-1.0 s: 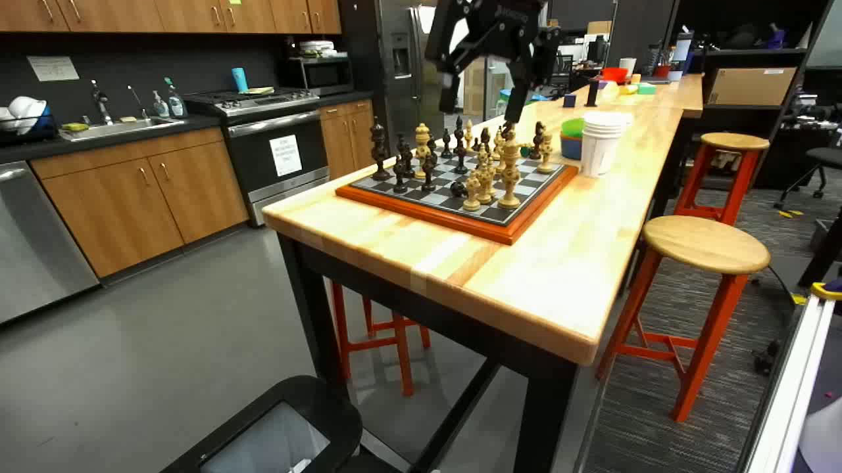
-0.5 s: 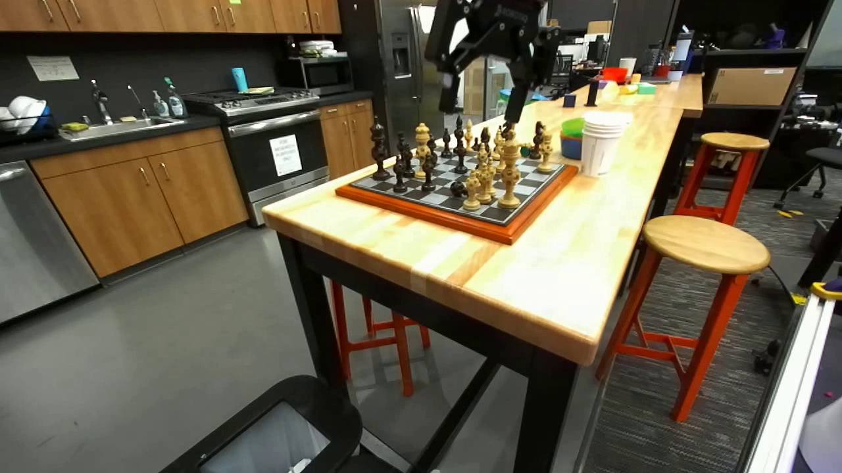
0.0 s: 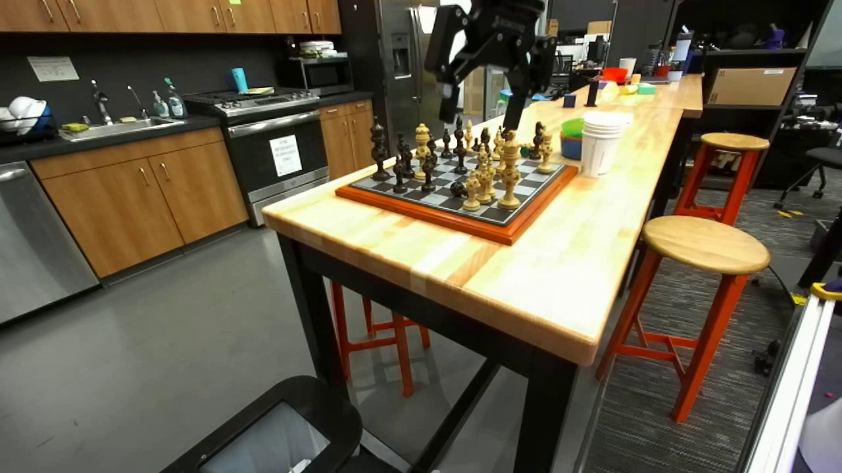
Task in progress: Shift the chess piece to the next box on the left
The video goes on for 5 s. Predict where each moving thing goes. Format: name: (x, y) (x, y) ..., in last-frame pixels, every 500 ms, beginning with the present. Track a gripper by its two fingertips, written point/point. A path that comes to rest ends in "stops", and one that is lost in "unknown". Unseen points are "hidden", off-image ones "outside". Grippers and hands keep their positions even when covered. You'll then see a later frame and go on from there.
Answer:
robot gripper: (447, 122)/(509, 130) (444, 117)/(503, 119) (436, 110)/(492, 106) (432, 104)/(481, 96) (435, 113)/(479, 101) (442, 120)/(480, 106) (443, 129)/(480, 113) (445, 137)/(480, 120) (448, 159)/(480, 142) (449, 177)/(479, 158) (448, 184)/(478, 166)

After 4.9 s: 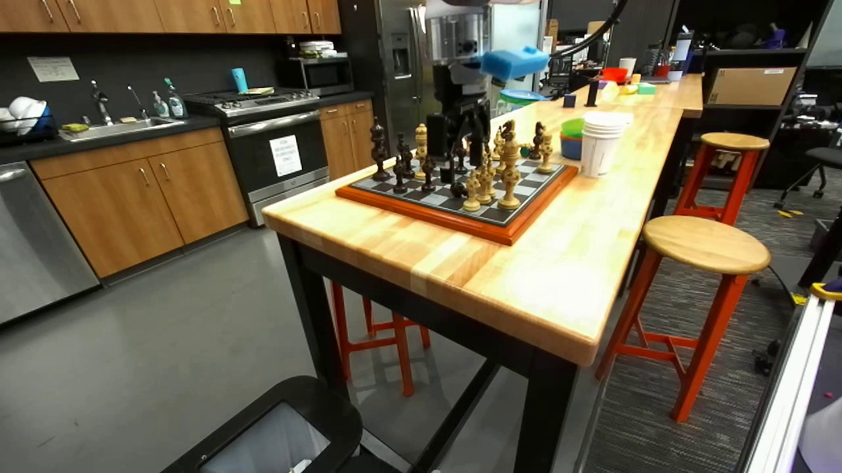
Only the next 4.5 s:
light wooden chess pawn: (472, 192) (472, 192) (472, 192) (472, 192) (465, 198) (459, 190) stops
robot gripper: (447, 184)/(478, 166) (448, 185)/(479, 168) (446, 188)/(476, 169) (446, 192)/(473, 174) (456, 192)/(468, 184) (451, 183)/(463, 177) stops

